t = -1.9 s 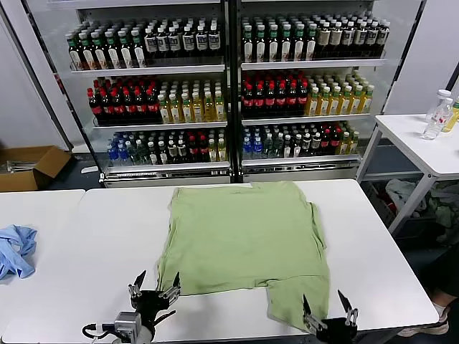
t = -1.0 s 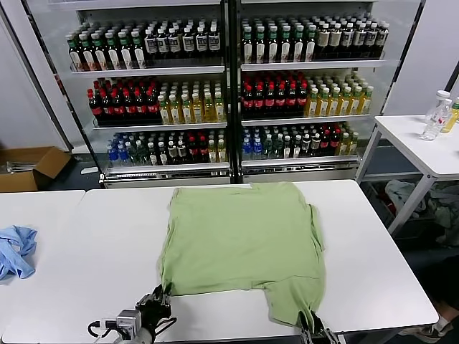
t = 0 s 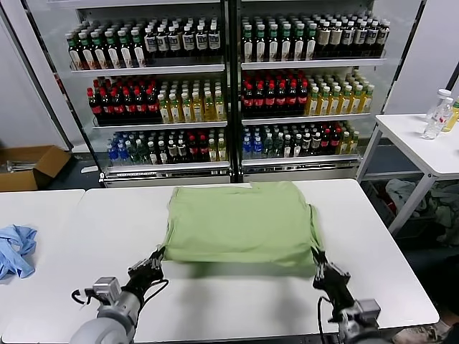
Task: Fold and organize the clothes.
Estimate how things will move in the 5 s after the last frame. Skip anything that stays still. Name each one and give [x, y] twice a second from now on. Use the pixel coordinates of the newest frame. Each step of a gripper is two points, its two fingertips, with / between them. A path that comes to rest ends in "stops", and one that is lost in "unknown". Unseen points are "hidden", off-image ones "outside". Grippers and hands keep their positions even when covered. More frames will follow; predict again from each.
light green shirt: [245, 226] [244, 224] [243, 221] [242, 221] [243, 223] [244, 226] [246, 239] [247, 262] [245, 270] stops
robot's left gripper: [162, 247]/[164, 247] [166, 235]/[168, 235] [155, 241]/[168, 240] [154, 247]/[176, 246] [167, 247]/[173, 246] [171, 247]/[172, 247] [166, 266]/[168, 266] [156, 296]/[158, 296] [133, 287]/[150, 288] [135, 250]/[164, 250] [151, 230]/[175, 229]
robot's right gripper: [309, 235]/[307, 235] [298, 223]/[295, 225] [317, 231]/[298, 236] [319, 244]/[300, 247] [310, 245]/[306, 245] [317, 247]/[314, 248] [324, 266]/[322, 266] [333, 294]/[327, 295] [343, 256]/[319, 262] [320, 219]/[293, 222] [300, 202]/[278, 204]

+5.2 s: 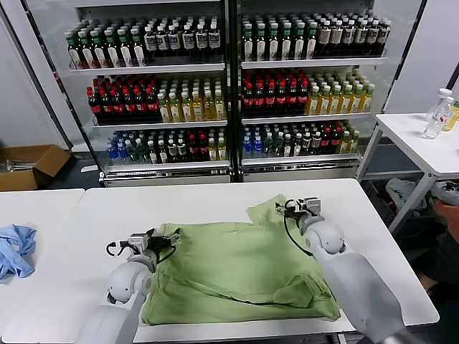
light green shirt: [244, 270] [244, 270] [244, 271] [245, 269] [245, 275] [244, 283] [243, 285] [243, 285] [244, 286] [206, 281] [148, 273]
robot's left gripper: [155, 229]/[179, 228] [166, 230]/[177, 230] [170, 234]/[171, 234] [166, 229]/[167, 229] [163, 236]/[164, 235] [161, 258]/[163, 258] [148, 264]/[165, 264] [140, 273]/[168, 270] [155, 277]/[165, 275] [133, 260]/[135, 260] [64, 235]/[66, 235]
robot's right gripper: [296, 201]/[274, 203] [286, 206]/[277, 206] [281, 208]/[280, 208] [292, 197]/[290, 197] [306, 210]/[305, 210] [316, 240]/[314, 240] [322, 260]/[307, 261] [329, 265]/[301, 267] [332, 261]/[304, 263] [328, 256]/[300, 259] [327, 253]/[299, 256]

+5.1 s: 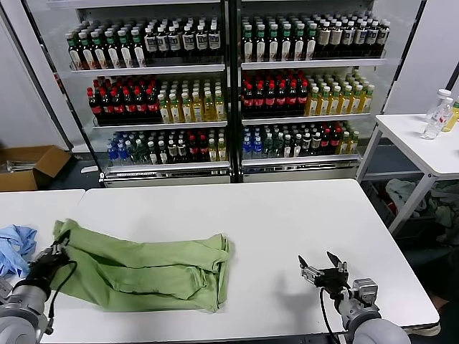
light green shirt: [141, 272] [171, 271] [176, 274] [179, 276] [179, 276] [180, 276] [183, 276] [159, 268] [137, 259] [167, 255] [215, 253]
robot's left gripper: [68, 233]/[70, 232] [154, 232]/[155, 231] [204, 244]/[211, 242] [172, 246]/[194, 240] [131, 261]/[154, 252] [141, 272]/[160, 262] [150, 269]/[156, 264] [134, 250]/[134, 249] [93, 228]/[94, 228] [188, 226]/[189, 226] [254, 229]/[257, 228]
robot's right gripper: [327, 253]/[300, 256] [333, 252]/[305, 254] [337, 251]/[309, 253] [333, 249]/[305, 251] [331, 249]/[303, 251] [333, 248]/[305, 250] [333, 247]/[305, 249] [337, 244]/[309, 246] [338, 242]/[309, 243] [341, 235]/[311, 237] [341, 231]/[311, 233]

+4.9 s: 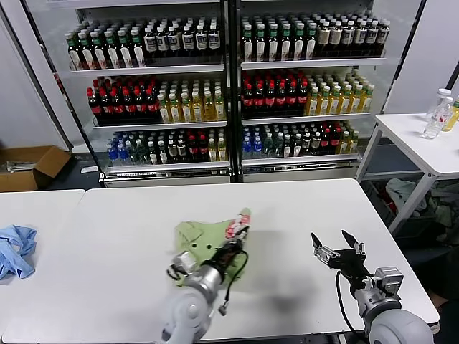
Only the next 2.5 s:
light green shirt: [212, 252] [225, 256] [226, 256] [230, 254] [247, 247] [250, 247]
robot's left gripper: [245, 228]/[246, 228] [249, 226]/[263, 223] [169, 230]/[195, 225] [142, 242]/[170, 236] [138, 244]/[168, 240] [143, 246]/[174, 243]
robot's right gripper: [341, 232]/[312, 234] [329, 232]/[301, 233] [287, 242]/[262, 243] [271, 248]/[260, 249] [287, 237]/[284, 238] [314, 226]/[295, 229]

